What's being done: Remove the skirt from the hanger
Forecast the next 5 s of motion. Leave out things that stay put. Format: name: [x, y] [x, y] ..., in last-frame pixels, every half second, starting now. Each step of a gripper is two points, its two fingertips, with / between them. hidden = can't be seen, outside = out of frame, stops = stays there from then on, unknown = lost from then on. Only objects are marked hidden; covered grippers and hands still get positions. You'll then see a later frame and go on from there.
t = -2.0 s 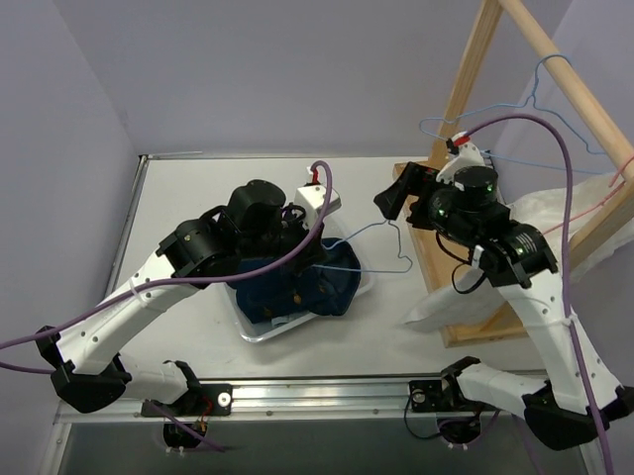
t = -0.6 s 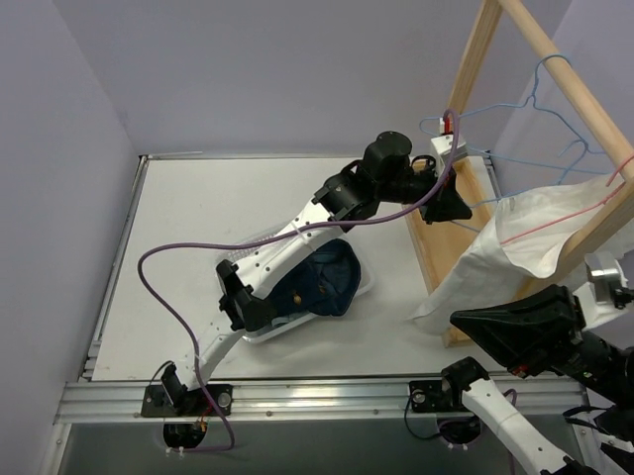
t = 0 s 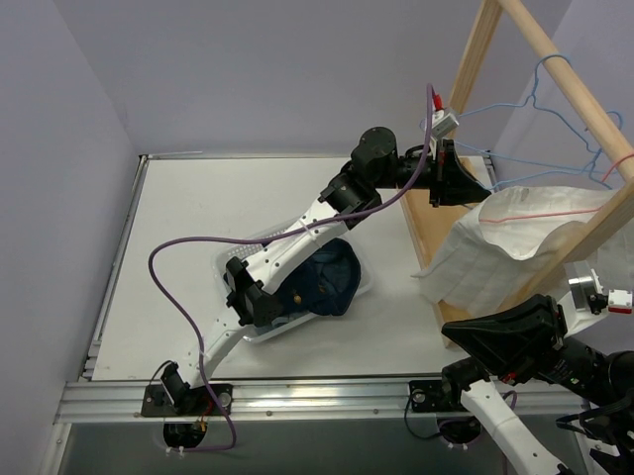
blue wire hanger: [551, 189] [550, 182] [550, 170] [548, 162] [553, 178] [556, 189] [554, 192] [569, 195] [552, 177] [531, 164] [523, 160]
white skirt: [527, 249] [528, 251] [532, 248] [536, 248] [535, 253] [533, 255] [528, 261] [545, 271] [536, 265] [512, 280] [485, 287]
pink wire hanger: [575, 212] [574, 212] [574, 212] [574, 212] [572, 215] [568, 217] [560, 219] [564, 226] [558, 225] [543, 228] [549, 229]
robot's left gripper: [492, 196]/[492, 196] [491, 185]/[491, 185] [493, 170]/[493, 170] [494, 160]/[494, 160] [503, 197]/[503, 197] [501, 202]/[501, 202] [484, 193]/[484, 193] [517, 200]/[517, 200] [489, 175]/[489, 176] [462, 167]/[462, 168] [436, 152]/[449, 173]
robot's right gripper: [443, 326]/[443, 326] [443, 327]/[443, 327] [442, 327]/[442, 327] [439, 325]/[439, 325] [438, 328]/[438, 328] [439, 320]/[439, 320] [449, 296]/[449, 296] [449, 295]/[449, 295] [453, 300]/[453, 300] [461, 298]/[461, 298] [468, 288]/[484, 280]

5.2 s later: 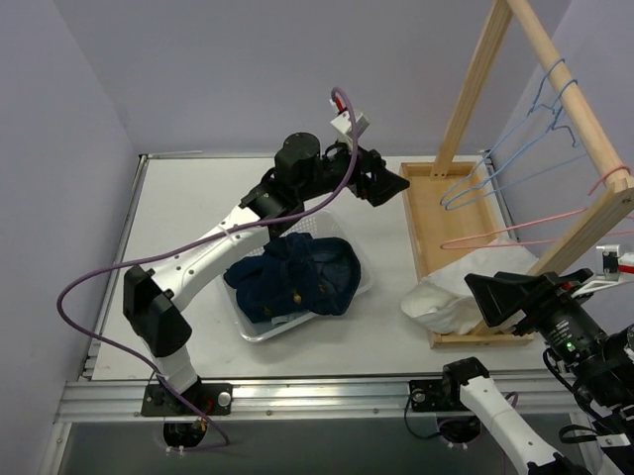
blue wire hanger: [520, 158] [516, 146] [519, 151] stops
white skirt: [473, 288] [473, 288] [474, 288] [471, 287] [432, 272] [332, 228] [280, 181] [283, 206] [281, 228] [277, 241] [286, 258]
pink wire hanger: [555, 229] [542, 232] [547, 230] [542, 234] [551, 237] [545, 229] [545, 230] stops
robot's left gripper: [387, 163]/[411, 183] [393, 259]/[410, 285] [405, 279]/[422, 304] [413, 285]/[413, 285] [366, 229]/[366, 229] [299, 133]/[299, 133] [250, 68]/[250, 68] [272, 136]/[272, 137] [241, 172]/[241, 172] [232, 194]/[232, 194] [299, 227]/[299, 227]
robot's right gripper: [470, 276]/[494, 273] [467, 270]/[494, 271] [481, 284]/[506, 281] [502, 299]/[522, 295] [484, 286]/[506, 283] [475, 275]/[497, 272] [470, 273]/[493, 270] [460, 270]/[484, 268] [453, 271]/[476, 268] [454, 273]/[477, 270] [455, 277]/[477, 274]

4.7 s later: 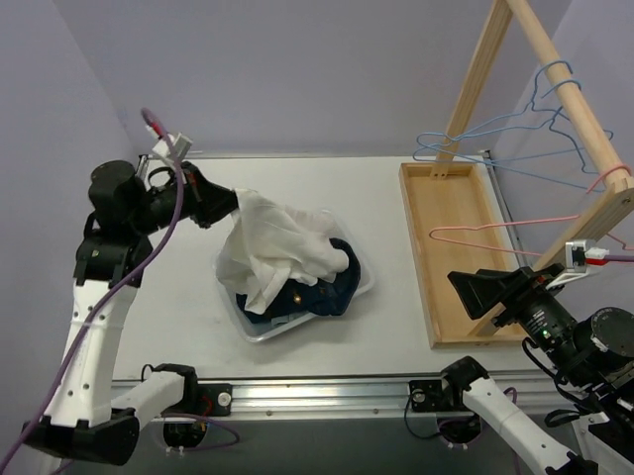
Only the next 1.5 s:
white skirt: [279, 249] [293, 266] [295, 268] [289, 266]
robot's left gripper: [247, 198]/[247, 198] [308, 259]/[308, 259] [318, 272]/[323, 272] [296, 250]/[324, 257]
robot's right gripper: [453, 273]/[476, 270] [459, 280]/[481, 277] [437, 280]/[460, 280] [434, 271]/[469, 280]

